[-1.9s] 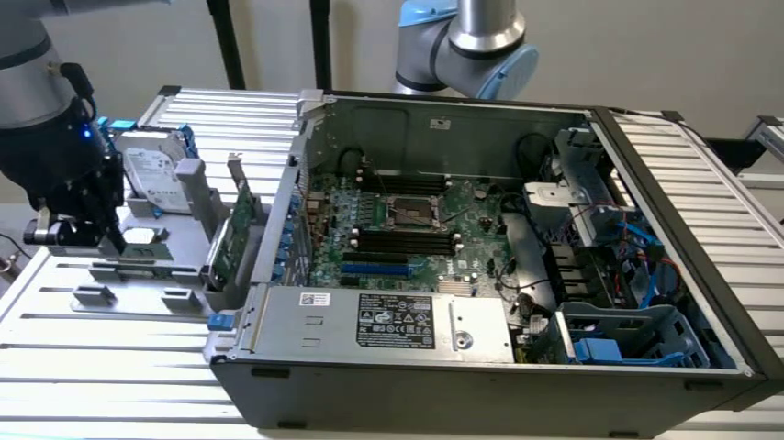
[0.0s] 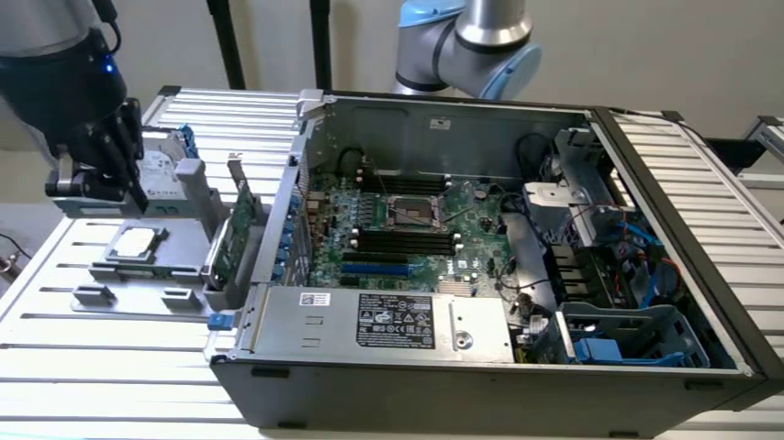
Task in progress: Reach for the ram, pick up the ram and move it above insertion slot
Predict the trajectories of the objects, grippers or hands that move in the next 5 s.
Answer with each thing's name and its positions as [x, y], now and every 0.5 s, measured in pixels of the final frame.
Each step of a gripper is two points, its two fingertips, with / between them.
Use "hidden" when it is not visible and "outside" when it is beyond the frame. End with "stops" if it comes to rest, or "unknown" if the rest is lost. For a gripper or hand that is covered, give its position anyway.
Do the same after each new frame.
green RAM stick: [126, 208] [142, 197] [161, 187] [181, 177] [204, 175] [227, 174] [250, 172] [275, 171] [297, 171] [322, 171] [347, 172]
gripper: [139, 210]/[138, 212] [156, 199]/[155, 201] [175, 187]/[175, 190] [197, 177]/[196, 180] [220, 172]/[219, 174] [244, 170]/[244, 173] [268, 170]/[268, 172] [292, 170]/[292, 173] [316, 170]/[316, 173] [339, 171]/[339, 173] [362, 171]/[363, 174]

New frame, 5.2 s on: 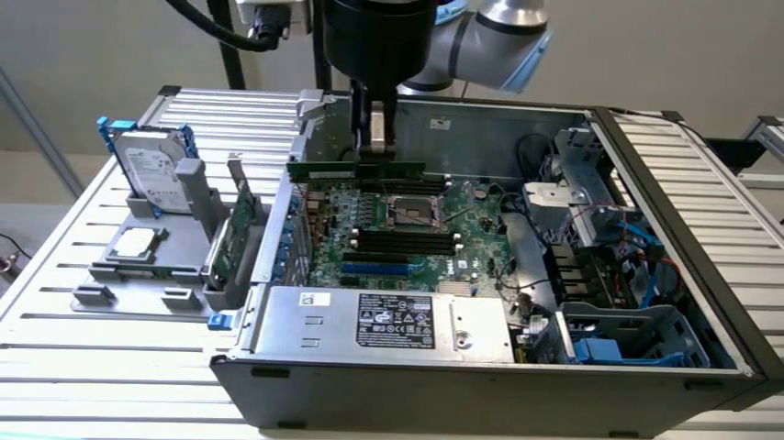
green RAM stick: [356, 172] [379, 173] [398, 173] [408, 170] [409, 167] [410, 166] [411, 164] [412, 162] stops
gripper: [371, 171]/[372, 174] [394, 172]/[395, 175] [416, 173]/[416, 176] [424, 171]/[425, 173] [425, 167]/[426, 170] [425, 166]/[426, 169] [426, 166]/[426, 168] [426, 165]/[427, 167] [426, 162]/[427, 164] stops

